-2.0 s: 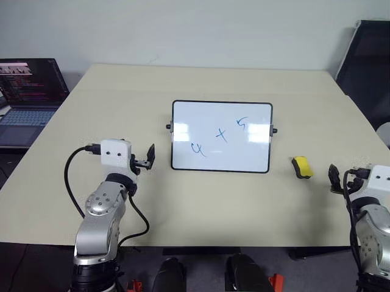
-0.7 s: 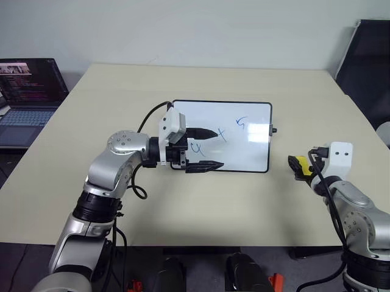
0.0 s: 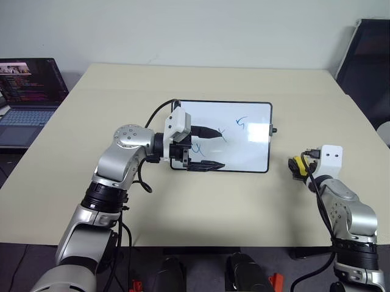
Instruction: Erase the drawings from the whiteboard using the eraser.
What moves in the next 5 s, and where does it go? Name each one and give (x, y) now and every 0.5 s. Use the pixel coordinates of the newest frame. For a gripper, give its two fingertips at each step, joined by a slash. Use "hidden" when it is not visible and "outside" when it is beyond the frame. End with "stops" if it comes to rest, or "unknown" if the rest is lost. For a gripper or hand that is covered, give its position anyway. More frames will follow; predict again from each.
yellow and black eraser: (302, 167) (301, 167) (290, 159) (267, 139) (243, 119) (251, 119) (247, 119) (241, 136) (249, 117) (244, 126) (247, 131)
left gripper: (225, 165)/(222, 135) (219, 161)/(212, 134) (210, 153)/(199, 129) (208, 150)/(196, 127) (207, 147)/(193, 125) (204, 150)/(190, 128) (204, 153)/(190, 131) (204, 153)/(190, 131) (205, 155)/(191, 133) (205, 155)/(192, 133) (195, 154)/(180, 135)
right gripper: (289, 159)/(317, 156) (292, 160)/(307, 158) (281, 153)/(296, 150) (258, 136)/(271, 131) (235, 119)/(247, 113) (243, 119)/(255, 112) (239, 119)/(250, 112) (232, 138)/(243, 128) (240, 118)/(252, 110) (236, 128)/(246, 119) (237, 131)/(249, 123)

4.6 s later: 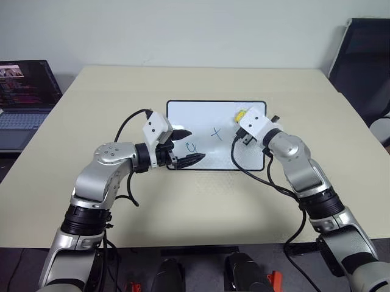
yellow and black eraser: (245, 119) (248, 134) (251, 149) (248, 157) (232, 145) (224, 134) (222, 138) (230, 131) (228, 142) (230, 147) (229, 151)
left gripper: (205, 155)/(192, 133) (192, 154)/(177, 136) (180, 154)/(161, 138) (173, 154)/(154, 139) (180, 158)/(161, 141) (184, 158)/(166, 140) (185, 159)/(167, 141) stops
right gripper: (236, 121)/(247, 111) (237, 134)/(249, 126) (237, 146)/(251, 140) (233, 153)/(248, 147) (219, 143)/(233, 136) (215, 136)/(227, 127) (213, 141)/(223, 131) (221, 134)/(230, 124) (218, 146)/(226, 135) (220, 151)/(227, 139) (220, 156)/(225, 144)

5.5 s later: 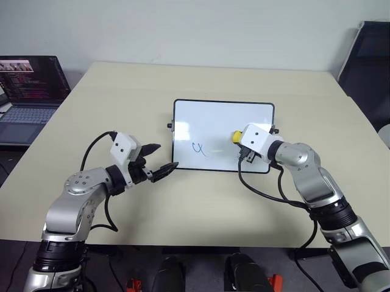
yellow and black eraser: (243, 139) (239, 146) (234, 155) (225, 158) (207, 147) (201, 157) (197, 149) (204, 155) (208, 156) (213, 156) (218, 134)
left gripper: (179, 162)/(161, 145) (173, 165)/(155, 148) (167, 167)/(148, 152) (162, 170)/(142, 155) (165, 171)/(145, 155) (174, 172)/(156, 154) (169, 180)/(152, 163) (171, 186)/(155, 167) (167, 184)/(151, 166) (165, 187)/(149, 169) (165, 185)/(149, 166)
right gripper: (233, 143)/(241, 132) (228, 149)/(238, 139) (221, 155)/(233, 147) (211, 157)/(224, 149) (196, 150)/(204, 139) (192, 162)/(196, 150) (189, 154)/(192, 142) (196, 161)/(199, 148) (200, 162)/(200, 150) (205, 162)/(204, 150) (209, 139)/(210, 127)

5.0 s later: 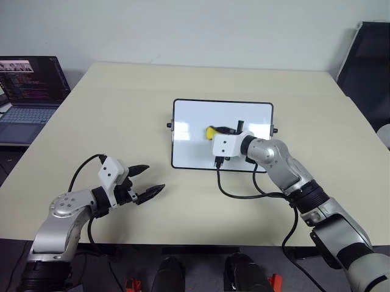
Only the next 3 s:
yellow and black eraser: (218, 134) (266, 111) (294, 159) (296, 164) (300, 165) stops
left gripper: (165, 185)/(149, 166) (188, 173)/(174, 148) (227, 182)/(226, 149) (242, 182)/(243, 150) (244, 177)/(243, 147) (206, 164)/(193, 145) (169, 151)/(144, 143)
right gripper: (209, 139)/(210, 127) (255, 109)/(271, 104) (283, 155)/(299, 151) (287, 158)/(303, 156) (292, 160)/(308, 158) (292, 164)/(314, 164) (292, 168)/(319, 169)

